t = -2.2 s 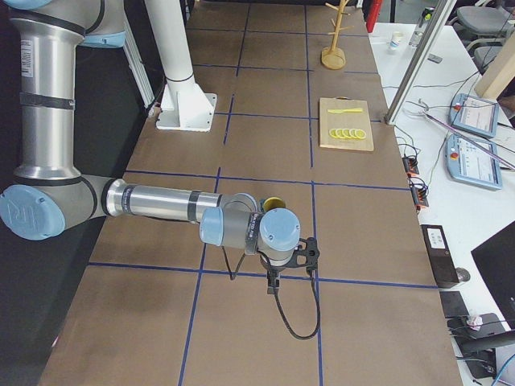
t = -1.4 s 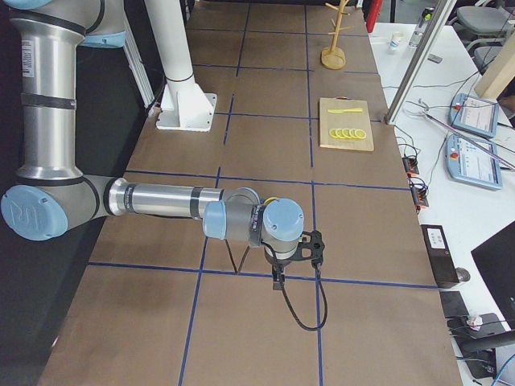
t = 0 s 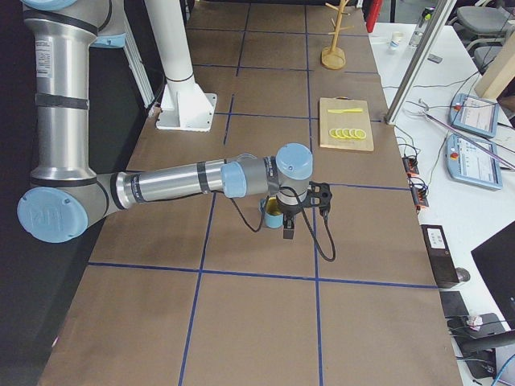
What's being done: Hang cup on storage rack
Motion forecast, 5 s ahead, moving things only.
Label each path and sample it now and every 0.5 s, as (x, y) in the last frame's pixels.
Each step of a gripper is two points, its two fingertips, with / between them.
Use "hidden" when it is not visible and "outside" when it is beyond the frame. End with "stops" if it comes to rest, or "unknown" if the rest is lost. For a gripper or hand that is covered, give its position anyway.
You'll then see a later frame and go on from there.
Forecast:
blue cup with yellow interior: (273, 212) (273, 212) (273, 212) (274, 211) (278, 208) (282, 205) (302, 162) (299, 141) (291, 125) (283, 109) (280, 108)
robot's right gripper: (289, 209)/(288, 235) (283, 201)/(280, 224) (276, 205)/(274, 227) (273, 211)/(270, 232) (276, 213)/(274, 224) (280, 211)/(280, 212) (300, 165)/(299, 166) (293, 124)/(293, 125) (278, 104)/(277, 105) stops

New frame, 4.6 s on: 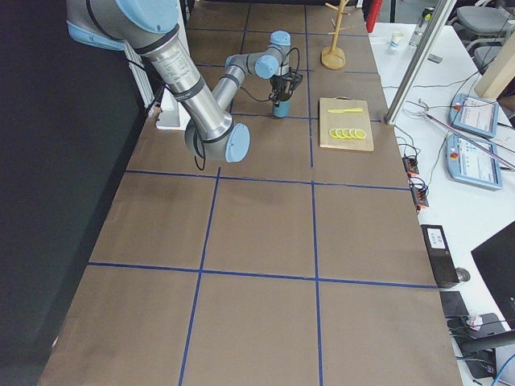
blue cup with yellow interior: (281, 105) (280, 108) (280, 109) (280, 109) (280, 109) (280, 109) (280, 109) (280, 109) (280, 109) (280, 108) (289, 97)
robot's left gripper: outside outside outside outside (296, 27)/(285, 30) (296, 53)/(282, 54) (291, 84)/(276, 87) (283, 94)/(268, 97) (283, 99)/(268, 102) (280, 102)/(273, 104) (283, 95)/(280, 95)
robot's right gripper: (277, 106)/(277, 107) (279, 104)/(276, 107) (287, 90)/(278, 101) (299, 87)/(291, 101) (310, 107)/(305, 124) (314, 135)/(312, 153) (318, 153)/(319, 173) stops

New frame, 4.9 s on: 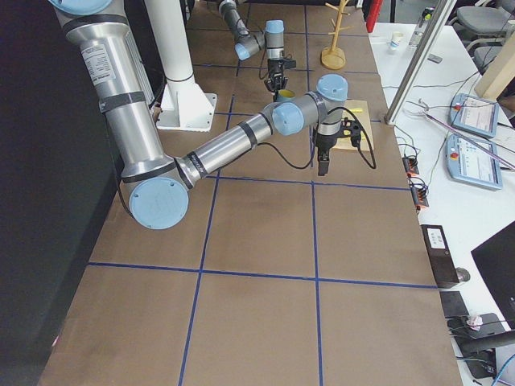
blue cup with yellow interior: (284, 102) (307, 74) (326, 51) (336, 38) (346, 24) (352, 20) (356, 19) (355, 20) (354, 21) (352, 19) (349, 19)
robot's left gripper: (281, 98)/(278, 99) (300, 75)/(298, 75) (318, 46)/(318, 46) (330, 33)/(332, 31) (339, 26)/(341, 23) (347, 21)/(349, 17) (353, 18)/(356, 14) (353, 20)/(355, 16) (352, 19)/(354, 15) (351, 18)/(353, 14) (346, 17)/(348, 12)
robot's right gripper: (320, 155)/(321, 175) (326, 158)/(327, 179) (324, 176)/(327, 199) (322, 179)/(325, 202) (323, 178)/(326, 202) (323, 175)/(327, 198) (324, 171)/(327, 195) stops

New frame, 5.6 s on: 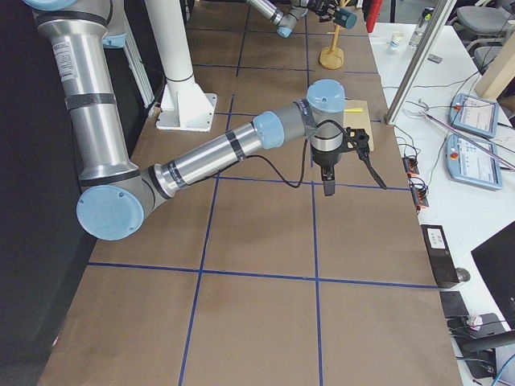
robot's left gripper: (343, 16)/(344, 12) (339, 16)/(341, 12) (338, 15)/(340, 11) (339, 14)/(341, 10) (339, 15)/(341, 11) (335, 19)/(342, 4) (333, 15)/outside (322, 7)/outside (320, 1)/outside outside outside
robot's right gripper: (325, 171)/(329, 194) (325, 170)/(329, 194) (326, 170)/(329, 194) (326, 170)/(330, 193) (327, 169)/(330, 193) (327, 169)/(331, 193) (328, 169)/(331, 193) (328, 169)/(331, 193) (326, 172)/(329, 196) (321, 178)/(323, 203) (314, 187)/(315, 212)

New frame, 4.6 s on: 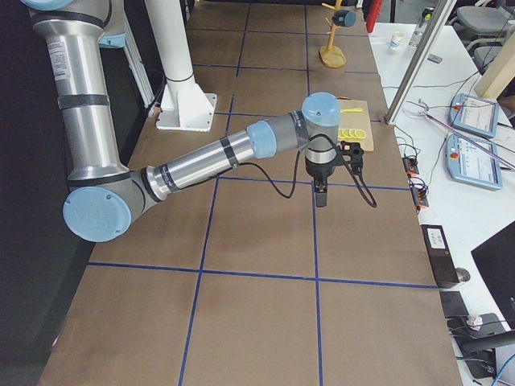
robot's right gripper: (319, 181)/(321, 206) (313, 189)/(313, 213) (311, 191)/(311, 216) (309, 194)/(309, 219) (300, 201)/(299, 227) (289, 220)/(287, 248) (277, 251)/(275, 280) (274, 263)/(273, 293) (276, 259)/(275, 290) stops

